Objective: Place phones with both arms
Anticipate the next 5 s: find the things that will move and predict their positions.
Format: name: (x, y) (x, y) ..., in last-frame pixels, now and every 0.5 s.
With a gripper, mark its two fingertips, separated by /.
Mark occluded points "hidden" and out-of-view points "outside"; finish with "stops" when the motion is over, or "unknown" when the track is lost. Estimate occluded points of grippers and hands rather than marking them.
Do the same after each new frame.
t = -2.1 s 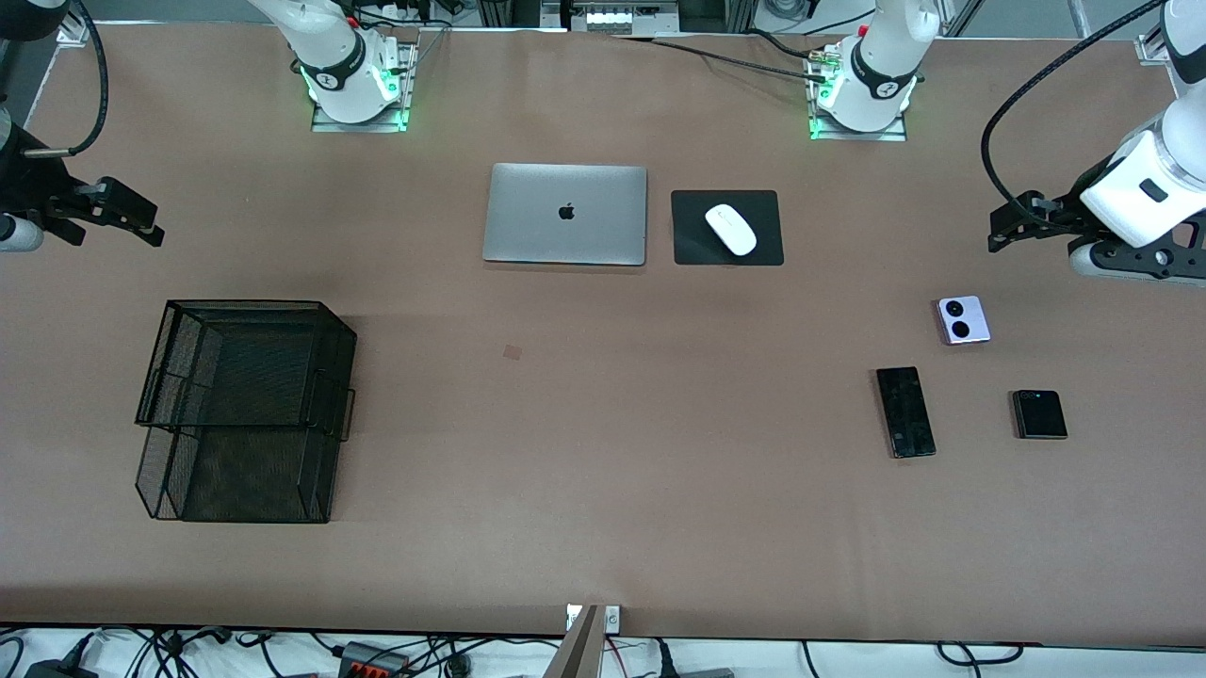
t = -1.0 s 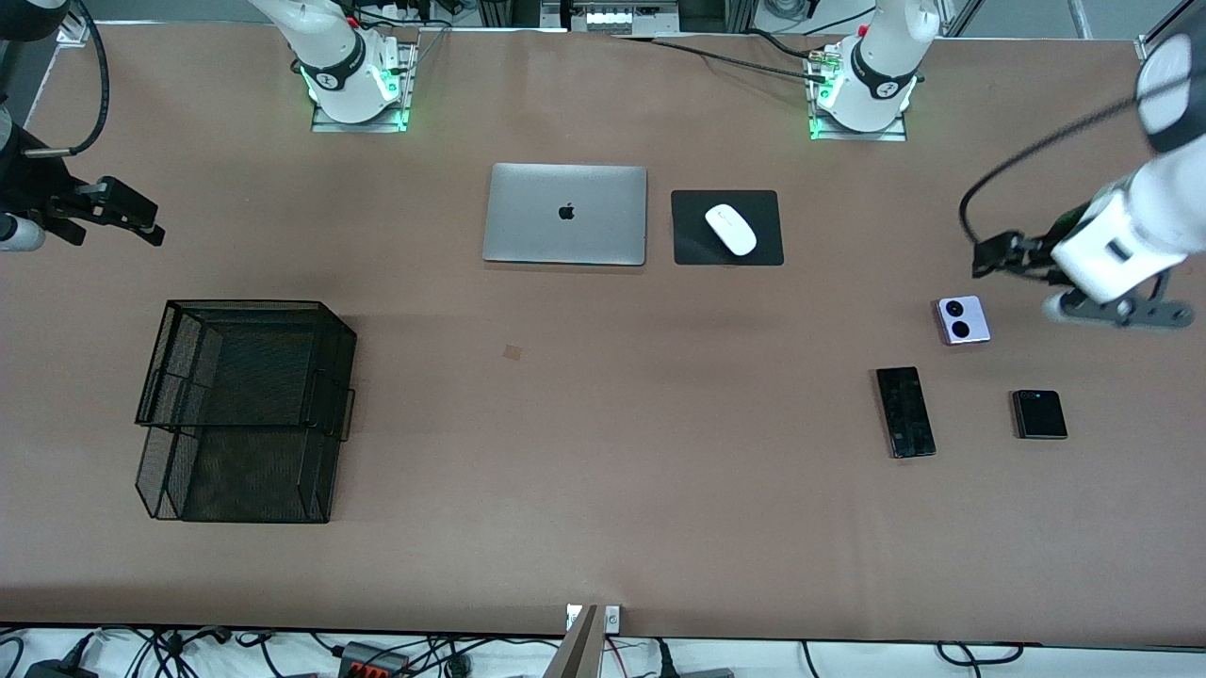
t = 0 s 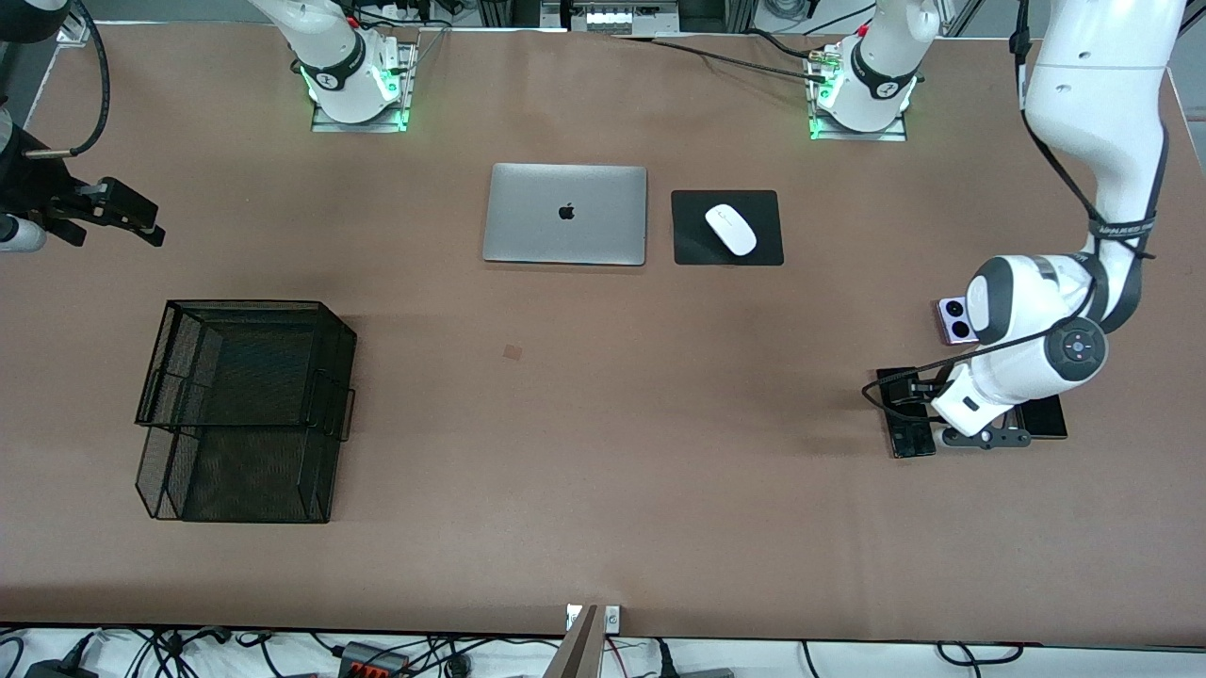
long black smartphone: (904, 411) (906, 412) (907, 413) (897, 411) (803, 386) (660, 361) (613, 347) stops
robot's left gripper: (895, 399)/(946, 400) (884, 411)/(932, 410) (884, 416)/(923, 414) (887, 414)/(927, 413) (776, 383)/(820, 392) (627, 357)/(669, 361) (590, 344)/(629, 348) (576, 345)/(623, 350) (703, 356)/(759, 354) (889, 378)/(946, 372) (948, 348)/(1001, 340)
robot's right gripper: (86, 240)/(158, 241) (88, 243)/(160, 243) (91, 246)/(162, 246) (92, 249)/(163, 249) (94, 256)/(166, 256) (101, 263)/(171, 263) (130, 295)/(197, 293) (162, 305)/(228, 300) (217, 310)/(282, 300) (342, 338)/(400, 319) (487, 352)/(542, 341)

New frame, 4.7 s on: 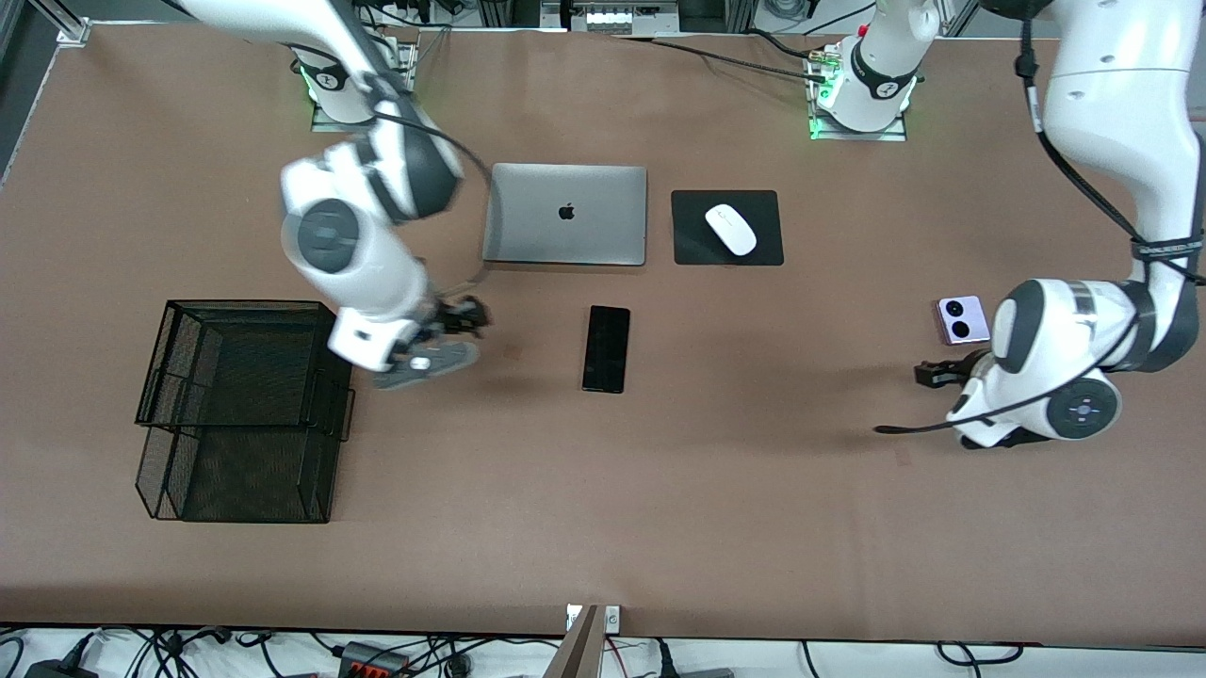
lilac flip phone: (963, 320) (963, 320) (963, 320) (963, 320) (963, 320) (961, 320) (949, 320) (922, 327) (885, 342) (801, 347) (682, 347)
robot's left gripper: (924, 367)/(979, 359) (955, 335)/(1006, 326) (942, 326)/(988, 317) (938, 325)/(983, 316) (940, 324)/(986, 316) (942, 324)/(981, 318) (930, 322)/(971, 319) (888, 330)/(934, 330) (864, 344)/(911, 344) (794, 348)/(839, 349) (638, 349)/(680, 351)
robot's right gripper: (415, 353)/(471, 334) (523, 354)/(575, 349) (570, 351)/(619, 357) (587, 348)/(634, 355) (587, 351)/(634, 357) (587, 344)/(635, 349) (579, 344)/(627, 348) (579, 345)/(627, 350) (582, 352)/(621, 356) (479, 373)/(523, 381) (338, 352)/(387, 358)

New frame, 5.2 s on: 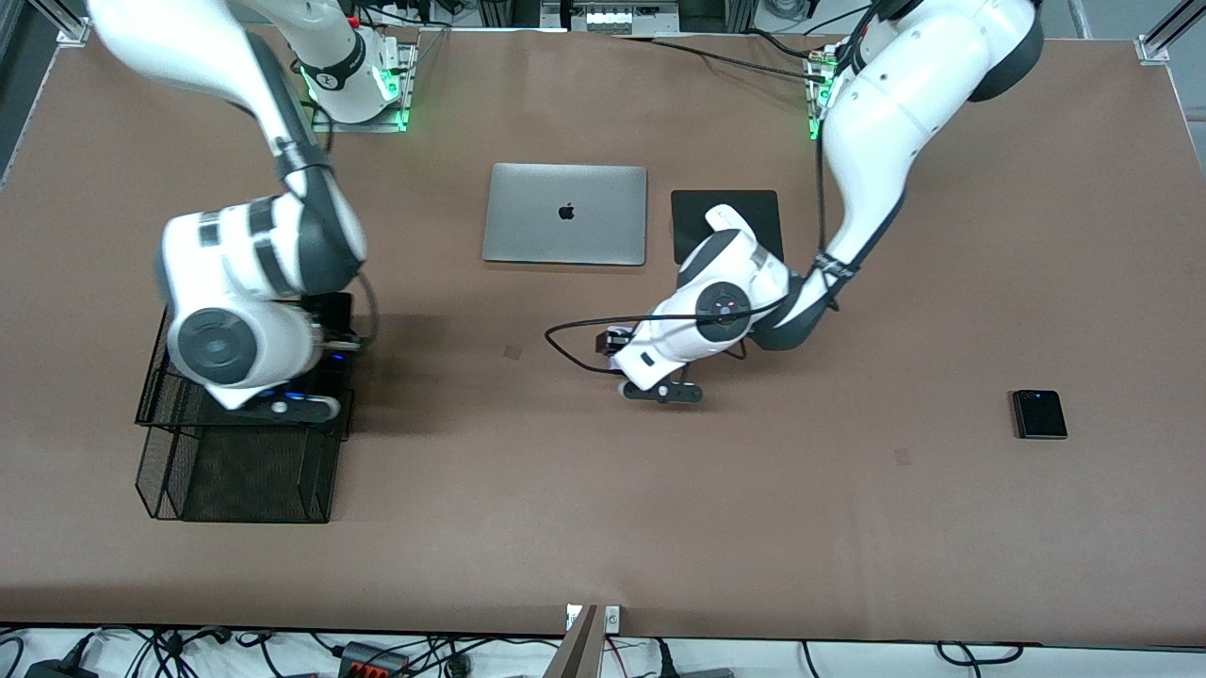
lilac flip phone: (629, 347) (601, 348) (601, 348) (601, 348) (601, 348) (601, 348) hidden hidden hidden hidden hidden
small black flip phone: (1038, 412) (1038, 412) (1038, 412) (1038, 412) (1038, 412) (1038, 412) (1037, 412) (1035, 412) (1033, 412) (1005, 401) (932, 389)
robot's left gripper: (606, 349)/(647, 352) (577, 342)/(620, 347) (671, 357)/(723, 358) (885, 398)/(941, 395) (1010, 405)/(1065, 410) (1025, 402)/(1079, 408) (1020, 406)/(1073, 411) (1013, 413)/(1062, 418) (1014, 413)/(1057, 418) (993, 396)/(1036, 405) (906, 387)/(951, 393)
robot's right gripper: (297, 337)/(347, 343) (242, 340)/(290, 345) (249, 359)/(296, 363) (233, 364)/(292, 368) (334, 381)/(393, 378) (473, 385)/(527, 377) (545, 372)/(595, 357) (566, 362)/(613, 347) (572, 361)/(619, 347) (576, 364)/(622, 352) (578, 366)/(625, 356)

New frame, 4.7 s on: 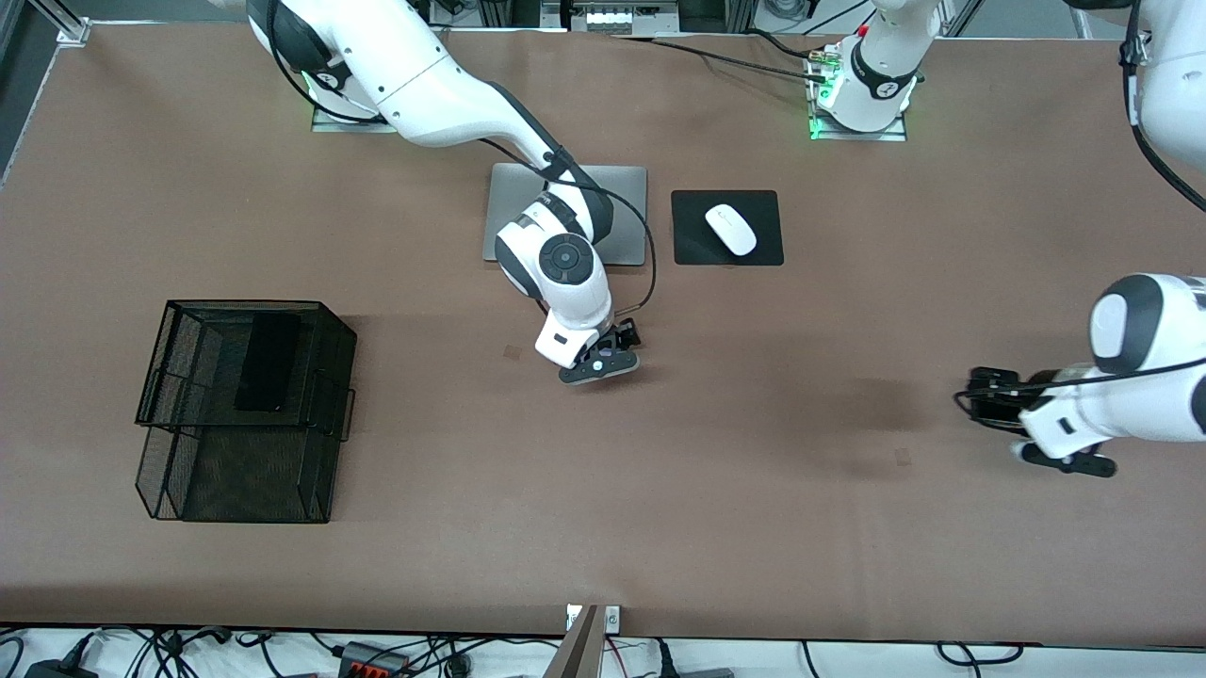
lilac flip phone: hidden hidden hidden hidden (351, 367) (230, 361) (199, 361) stops
small black flip phone: (993, 395) (904, 386) (878, 383) (815, 372) (710, 369) (609, 367) (588, 360) stops
robot's left gripper: (969, 392)/(1014, 401) (880, 384)/(926, 390) (850, 381)/(896, 385) (821, 371)/(864, 373) (675, 370)/(714, 372) (572, 357)/(609, 360) (583, 366)/(629, 370) (784, 375)/(841, 376) (935, 327)/(1007, 338) (1017, 267)/(1098, 275) (995, 271)/(1071, 278)
robot's right gripper: (575, 364)/(622, 353) (578, 366)/(624, 356) (578, 367)/(620, 358) (505, 382)/(554, 379) (305, 381)/(359, 381) (197, 368)/(248, 370) (177, 374)/(226, 375) (176, 383)/(235, 381) (338, 393)/(396, 379) (494, 381)/(546, 363) (539, 367)/(587, 354)

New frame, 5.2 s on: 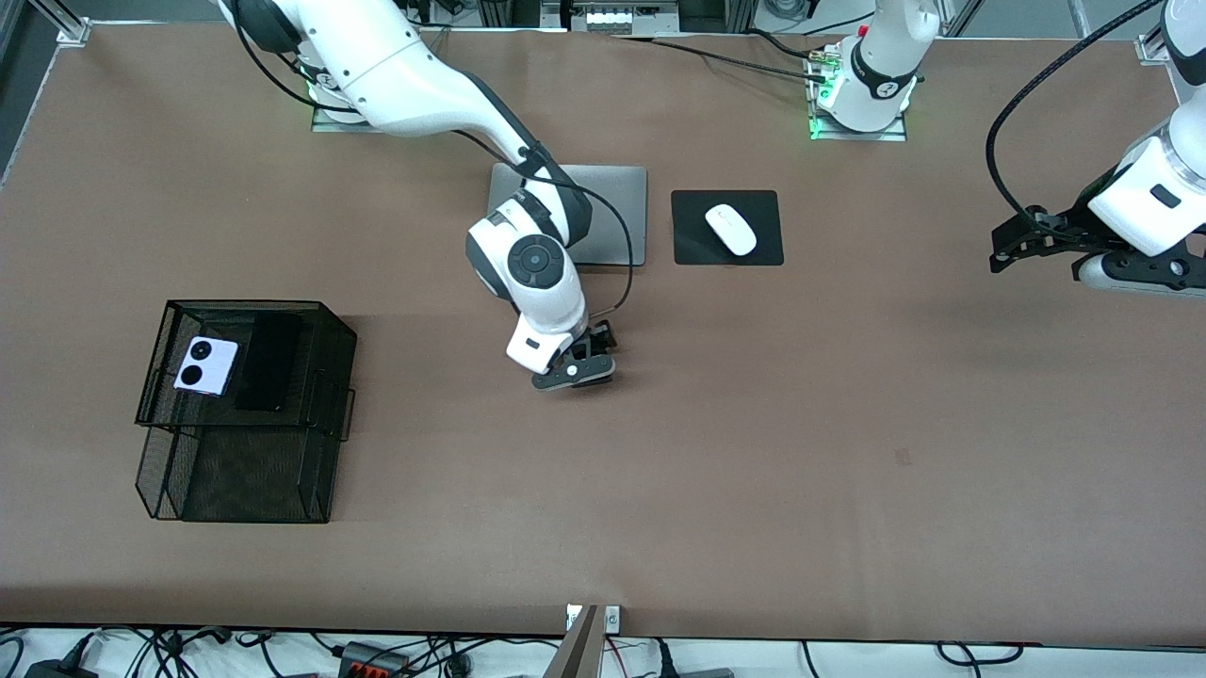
small black flip phone: (588, 360) (588, 360) (588, 360) (588, 360) (592, 362) (510, 390) (403, 417) (295, 445) (233, 461) stops
robot's left gripper: (993, 267)/(1069, 275) (997, 260)/(1073, 268) (1006, 231)/(1084, 239) (1016, 245)/(1095, 250) (1015, 254)/(1093, 258) (996, 264)/(1071, 270) (996, 264)/(1073, 270) (997, 264)/(1073, 269) (994, 267)/(1069, 272) (996, 273)/(1071, 277) (999, 294)/(1074, 296)
robot's right gripper: (550, 368)/(598, 355) (560, 364)/(607, 353) (565, 363)/(611, 352) (567, 364)/(611, 353) (570, 365)/(609, 355) (482, 397)/(528, 395) (322, 431)/(373, 439) (225, 451)/(274, 457) (215, 459)/(262, 462) (203, 458)/(260, 460) (131, 438)/(199, 440)

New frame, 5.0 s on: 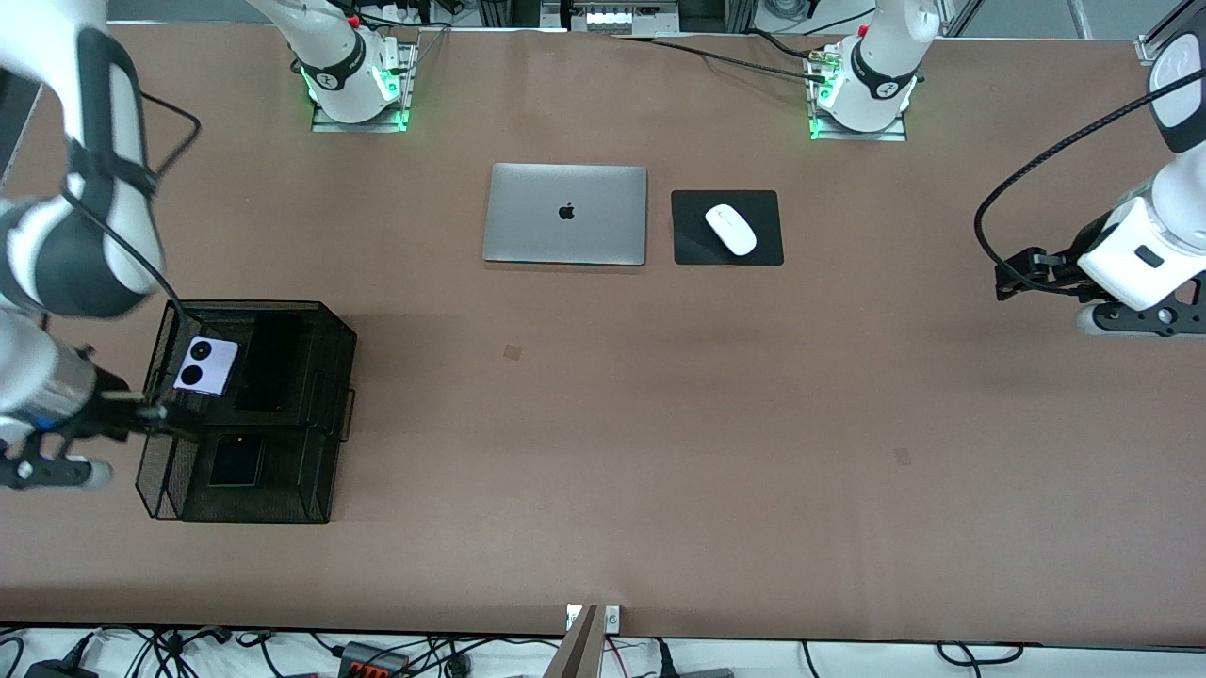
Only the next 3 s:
robot's left gripper: (1000, 294)/(1075, 296) (1038, 304)/(1114, 303) (1032, 308)/(1107, 307) (1037, 308)/(1113, 307) (1036, 308)/(1112, 307) (1025, 306)/(1102, 306) unknown
robot's right gripper: (130, 436)/(199, 438) (96, 342)/(169, 346) (86, 292)/(159, 295) (94, 263)/(166, 266) (88, 252)/(161, 255) (94, 252)/(166, 255) unknown

